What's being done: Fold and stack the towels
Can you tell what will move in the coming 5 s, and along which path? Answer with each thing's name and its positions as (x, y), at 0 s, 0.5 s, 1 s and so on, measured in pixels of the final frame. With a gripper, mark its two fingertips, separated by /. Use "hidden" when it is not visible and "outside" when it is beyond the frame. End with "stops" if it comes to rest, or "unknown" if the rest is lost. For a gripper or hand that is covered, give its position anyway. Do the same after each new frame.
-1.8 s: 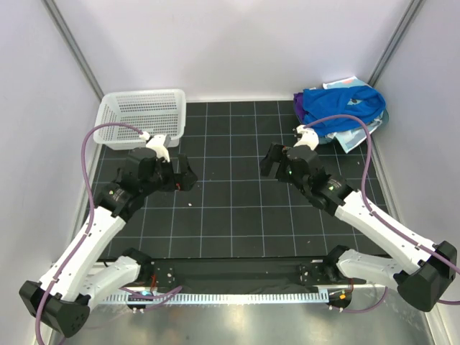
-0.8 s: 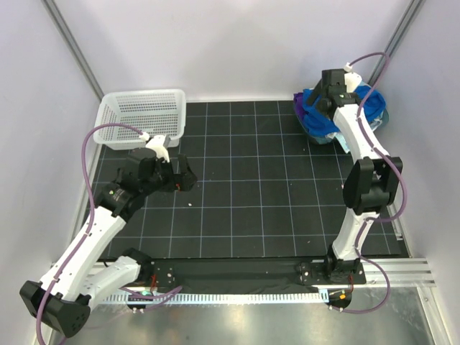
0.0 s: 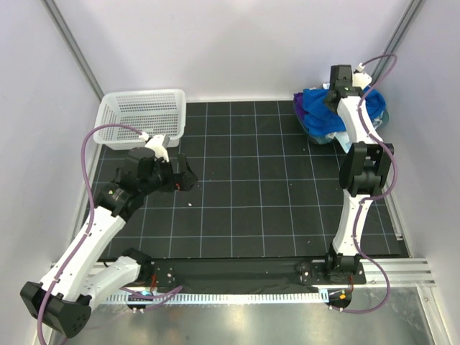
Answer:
blue towel: (342, 110) (342, 110) (342, 110) (336, 111) (274, 132) (239, 169) (235, 180) (236, 180) (235, 184) (232, 188) (231, 189)
robot's left gripper: (173, 178)/(197, 178) (174, 178)/(197, 178) (174, 178)/(197, 178) (174, 177)/(197, 177) (156, 172)/(181, 168) (163, 177)/(186, 172) (179, 209)/(198, 203) (192, 200)/(205, 197) (197, 205)/(197, 205) (190, 211)/(190, 211) (191, 212)/(191, 212)
robot's right gripper: (331, 106)/(335, 109) (328, 104)/(335, 110) (330, 111)/(332, 113) (325, 93)/(325, 93) (223, 95)/(223, 95) (245, 207)/(245, 207) (261, 219)/(261, 219) (259, 220)/(260, 220) (252, 218)/(263, 218) (253, 229)/(266, 229) (253, 228)/(253, 228)

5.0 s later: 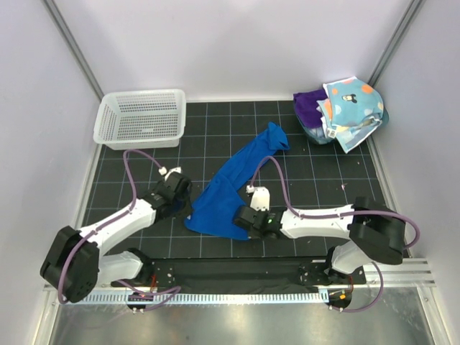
blue towel: (231, 189) (229, 161) (222, 147) (219, 148) (224, 146) (235, 142) (236, 134) (240, 144) (241, 154) (241, 163) (241, 170)
robot's left gripper: (191, 211)/(191, 211) (192, 148)/(192, 148) (170, 106)/(170, 106) (153, 100)/(153, 100) (147, 92)/(147, 92) (170, 72)/(170, 72) (203, 53)/(203, 53) (201, 88)/(201, 88) (202, 107)/(202, 107) (210, 141)/(210, 141) (207, 168)/(207, 168)
robot's right gripper: (253, 228)/(253, 228) (246, 156)/(246, 156) (272, 108)/(272, 108) (267, 96)/(267, 96) (283, 94)/(283, 94) (273, 77)/(273, 77) (269, 54)/(269, 54) (261, 74)/(261, 74) (266, 105)/(266, 105) (273, 140)/(273, 140) (276, 175)/(276, 175)

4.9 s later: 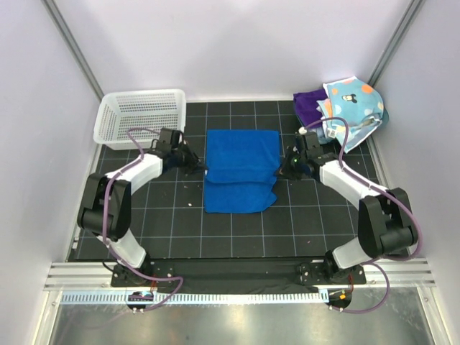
blue towel: (241, 170) (241, 172) (242, 173) (242, 174) (242, 174) (242, 174) (242, 174) (243, 174) (245, 175) stops
robot's left gripper: (207, 168)/(207, 168) (207, 181)/(207, 180) (207, 193)/(211, 190) (207, 193)/(211, 190) (207, 193)/(211, 190) (207, 193)/(211, 190) (207, 193)/(211, 190) (207, 193)/(211, 190) (207, 193)/(211, 190) (207, 195)/(211, 192) (202, 199)/(208, 195)
robot's right gripper: (276, 175)/(276, 175) (275, 180)/(275, 180) (276, 191)/(281, 193) (279, 194)/(286, 196) (271, 205)/(278, 206) (272, 200)/(280, 201) (276, 201)/(277, 201) (282, 204)/(282, 204) (285, 211)/(291, 212) (282, 212)/(290, 214) (284, 217)/(287, 217)

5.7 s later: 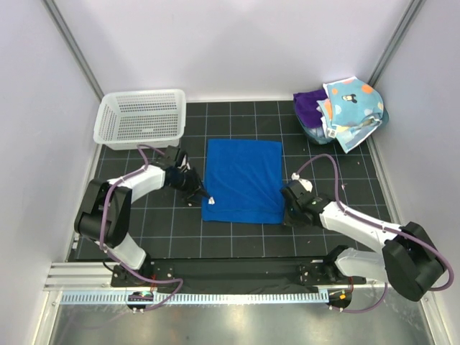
robot's left gripper: (202, 202)/(209, 197) (203, 211)/(207, 208) (202, 213)/(202, 213) (192, 218)/(196, 216) (199, 202)/(206, 200) (205, 207)/(212, 205) (207, 208)/(213, 206) (209, 207)/(211, 206) (212, 205)/(212, 205) (210, 201)/(210, 201) (205, 205)/(205, 205)
robot's right gripper: (283, 223)/(286, 224) (281, 217)/(288, 219) (278, 211)/(284, 213) (277, 210)/(285, 211) (278, 208)/(286, 209) (278, 208)/(285, 210) (278, 209)/(285, 211) stops

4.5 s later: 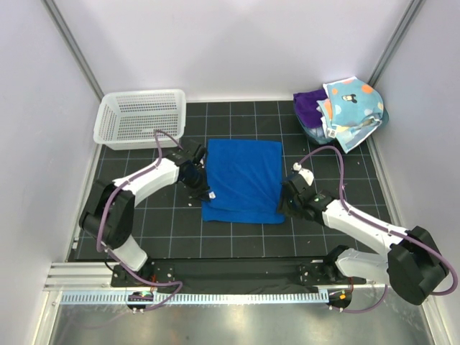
robot's left gripper: (209, 201)/(209, 201) (205, 205)/(205, 205) (205, 205)/(205, 205) (205, 204)/(205, 204) (204, 197)/(204, 197) (203, 197)/(203, 197) (203, 197)/(203, 197) (202, 199)/(202, 199) (201, 218)/(201, 218) (199, 224)/(205, 222) (198, 175)/(209, 172)
robot's right gripper: (277, 209)/(287, 212) (276, 212)/(286, 214) (277, 213)/(282, 214) (278, 208)/(279, 208) (280, 204)/(280, 204) (282, 204)/(283, 204) (284, 205)/(285, 205) (283, 205)/(283, 205) (285, 220)/(285, 220) (280, 226)/(287, 227) (277, 183)/(288, 186)

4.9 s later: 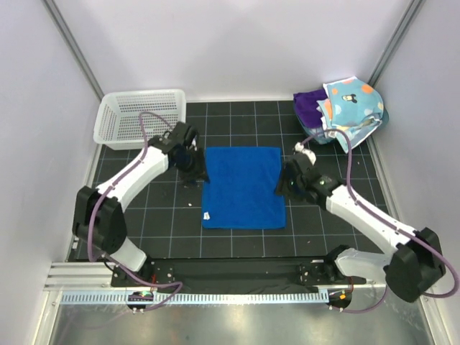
blue towel: (244, 188) (244, 188) (244, 188) (242, 185) (240, 182) (239, 180) (240, 178) (239, 183) (239, 195) stops
robot's left gripper: (198, 185)/(209, 182) (201, 159)/(210, 158) (200, 153)/(209, 154) (203, 151)/(209, 151) (208, 147)/(208, 147) (207, 146)/(207, 146) (206, 141)/(206, 141) (199, 155)/(199, 155) (197, 187)/(197, 187) (198, 185)/(198, 185) (198, 195)/(199, 195)
robot's right gripper: (276, 191)/(287, 194) (275, 149)/(284, 152) (274, 151)/(283, 152) (276, 148)/(280, 149) (276, 147)/(277, 148) (277, 144)/(278, 144) (279, 139)/(280, 139) (278, 158)/(279, 158) (278, 183)/(279, 183) (279, 189)/(280, 189) (279, 199)/(282, 199)

